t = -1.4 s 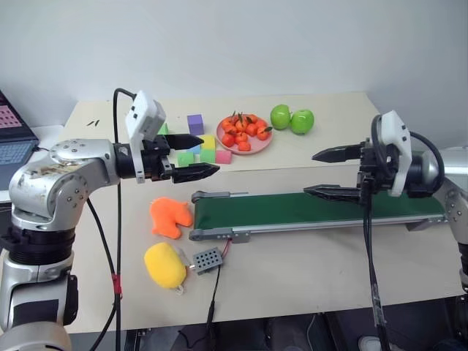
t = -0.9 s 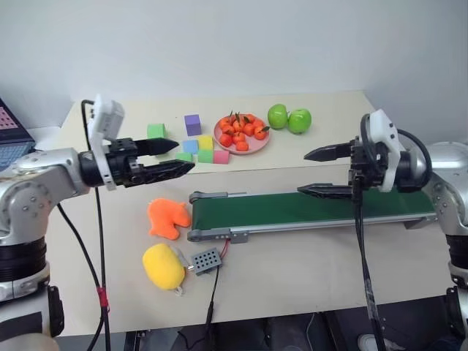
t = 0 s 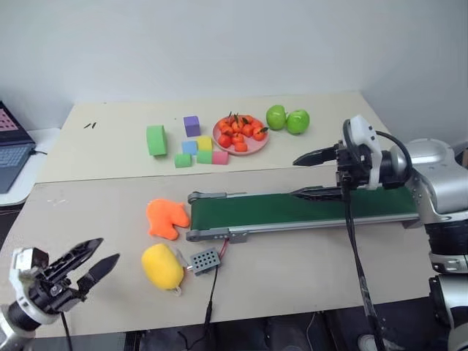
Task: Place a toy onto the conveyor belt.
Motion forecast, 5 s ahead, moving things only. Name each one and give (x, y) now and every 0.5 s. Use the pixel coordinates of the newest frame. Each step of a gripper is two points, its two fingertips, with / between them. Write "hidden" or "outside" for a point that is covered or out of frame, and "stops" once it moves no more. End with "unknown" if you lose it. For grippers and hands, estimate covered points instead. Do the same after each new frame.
yellow plush bee toy: (165, 265) (165, 265) (165, 265) (165, 265) (165, 265) (165, 264) (167, 252) (185, 197) (203, 142) (211, 163) (220, 189)
left gripper: (120, 254)/(103, 238) (125, 268)/(113, 251) (131, 273)/(125, 254) (138, 272)/(136, 253) (146, 269)/(146, 254) (155, 265)/(156, 254) (161, 252)/(164, 243) (182, 201)/(181, 191) (203, 151)/(198, 139) (209, 169)/(210, 164) (216, 188)/(221, 191)
right gripper: (292, 164)/(290, 193) (298, 165)/(294, 195) (305, 164)/(300, 194) (311, 163)/(304, 194) (317, 165)/(308, 196) (323, 168)/(313, 198) (322, 169)/(312, 199) (308, 170)/(302, 201) (295, 171)/(292, 203) (298, 171)/(294, 202) (301, 171)/(296, 202)

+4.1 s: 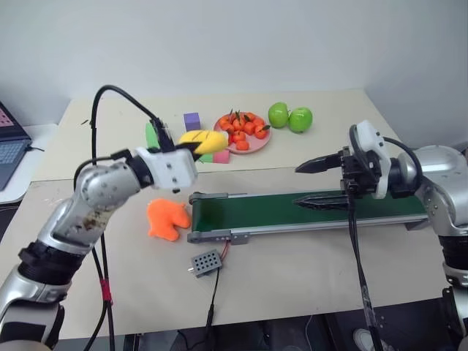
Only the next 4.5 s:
yellow plush bee toy: (203, 143) (213, 168) (222, 194) (225, 208) (256, 205) (300, 203) (341, 200) (383, 197) (422, 194) hidden
left gripper: (204, 154)/(202, 142) (211, 173)/(212, 169) (217, 192)/(223, 196) (220, 201)/(227, 209) (210, 178)/(215, 211) (187, 157)/(198, 190) (192, 156)/(205, 183) (197, 155)/(212, 175) (209, 151)/(224, 172) (223, 147)/(237, 167)
right gripper: (295, 171)/(292, 202) (298, 171)/(294, 202) (302, 171)/(296, 202) (304, 171)/(297, 202) (305, 172)/(298, 203) (307, 172)/(300, 203) (308, 169)/(302, 199) (309, 166)/(303, 196) (319, 167)/(313, 197) (326, 168)/(319, 199)

